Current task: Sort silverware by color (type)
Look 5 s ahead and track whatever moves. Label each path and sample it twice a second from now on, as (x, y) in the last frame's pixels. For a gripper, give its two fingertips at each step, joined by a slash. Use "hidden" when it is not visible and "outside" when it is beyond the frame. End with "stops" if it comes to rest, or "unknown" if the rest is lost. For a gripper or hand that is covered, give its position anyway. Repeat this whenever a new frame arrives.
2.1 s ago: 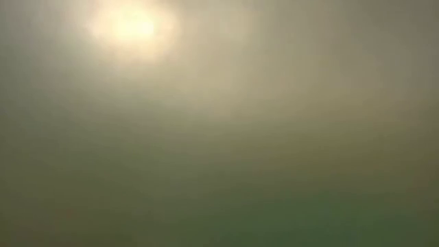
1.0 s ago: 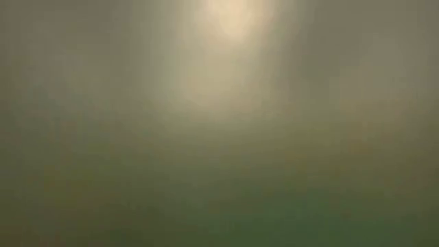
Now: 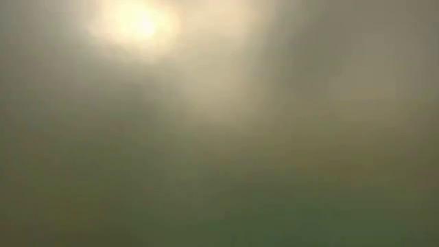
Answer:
robot's left gripper: (135, 136)/(140, 137) (130, 146)/(133, 148) (130, 139)/(133, 141) (130, 144)/(133, 145) (127, 152)/(128, 152) (138, 131)/(138, 131) (157, 88)/(157, 87) (193, 25)/(193, 23) outside outside (160, 26)/(160, 18)
robot's right gripper: (263, 109)/(271, 112) (264, 110)/(271, 113) (264, 110)/(271, 113) (263, 110)/(271, 113) (264, 110)/(270, 113) (255, 104)/(260, 107) (252, 101)/(257, 105) (252, 100)/(257, 104) (256, 94)/(261, 99) (260, 94)/(265, 99) (265, 97)/(269, 102)

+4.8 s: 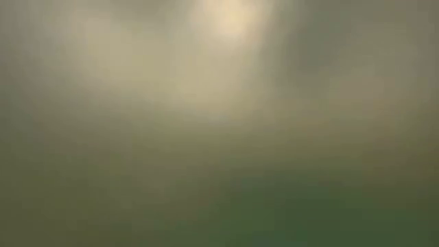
robot's left gripper: (174, 7)/outside (147, 64)/(148, 59) (129, 109)/(132, 108) (131, 128)/(134, 128) (141, 144)/(143, 144) (139, 152)/(140, 152) (147, 136)/(147, 136) (167, 112)/(167, 112) (180, 105)/(180, 105) stops
robot's right gripper: (262, 95)/(267, 100) (261, 98)/(266, 101) (257, 97)/(262, 101) (256, 100)/(262, 103) (257, 102)/(263, 105) (258, 102)/(263, 105) (258, 102)/(263, 105) (226, 86)/(234, 94) (202, 99)/(209, 108) (186, 97)/(192, 105) (189, 98)/(195, 106)

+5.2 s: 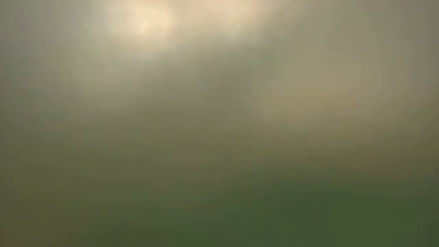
robot's left gripper: (184, 100)/(184, 100) (184, 94)/(184, 94) (185, 92)/(185, 92) (186, 90)/(186, 90) (186, 90)/(186, 90) (189, 85)/(191, 82) (177, 89)/(179, 86) (176, 91)/(178, 88) (168, 95)/(170, 93) (167, 96)/(169, 94) (174, 87)/(176, 84)
robot's right gripper: (191, 96)/(197, 103) (192, 88)/(197, 96) (194, 87)/(199, 94) (195, 87)/(200, 94) (197, 90)/(197, 90) (195, 92)/(195, 92) (242, 73)/(242, 73) (301, 86)/(301, 86) (319, 109)/(320, 109) (280, 115)/(287, 115) (230, 137)/(237, 138)

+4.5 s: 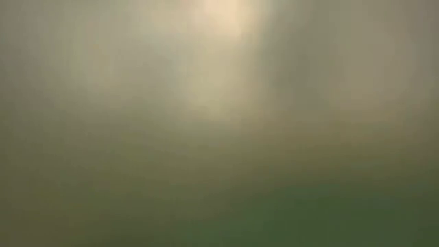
robot's left gripper: (167, 96)/(169, 94) (174, 87)/(176, 84) (175, 84)/(177, 81) (171, 85)/(174, 83) (171, 86)/(173, 83) (171, 85)/(173, 83) (164, 89)/(166, 88) (150, 95)/(152, 94) (148, 95)/(150, 94) (149, 95)/(151, 94) (154, 92)/(157, 91)
robot's right gripper: (280, 115)/(287, 115) (230, 137)/(237, 138) (227, 147)/(233, 147) (233, 152)/(238, 152) (234, 155)/(237, 155) (237, 156)/(237, 156) (227, 131)/(227, 131) (232, 90)/(232, 90) (230, 103)/(232, 104) (228, 105)/(233, 110) (239, 130)/(241, 130)

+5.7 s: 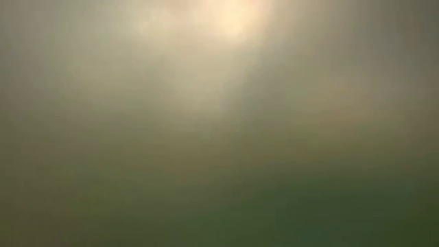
robot's left gripper: (157, 90)/(161, 89) (158, 90)/(161, 88) (158, 90)/(161, 88) (158, 90)/(161, 88) (158, 90)/(161, 88) (154, 92)/(157, 91) (151, 94)/(153, 93) (150, 94)/(152, 94) (142, 97)/(144, 96) (138, 97)/(141, 96) (144, 95)/(147, 95)
robot's right gripper: (242, 151)/(245, 150) (237, 148)/(240, 149) (227, 137)/(229, 138) (225, 151)/(228, 152) (227, 154)/(228, 154) (229, 136)/(229, 136) (234, 92)/(234, 93) (224, 89)/(224, 89) (242, 71)/(246, 80) (321, 98)/(325, 103) (438, 150)/outside

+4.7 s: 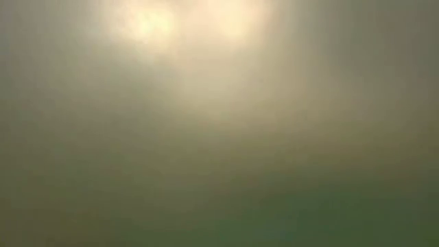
robot's right gripper: (378, 118)/(383, 121) outside outside outside outside outside outside (421, 115)/(421, 115) (375, 115)/(375, 115) (360, 116)/(360, 116) (358, 116)/(363, 116)

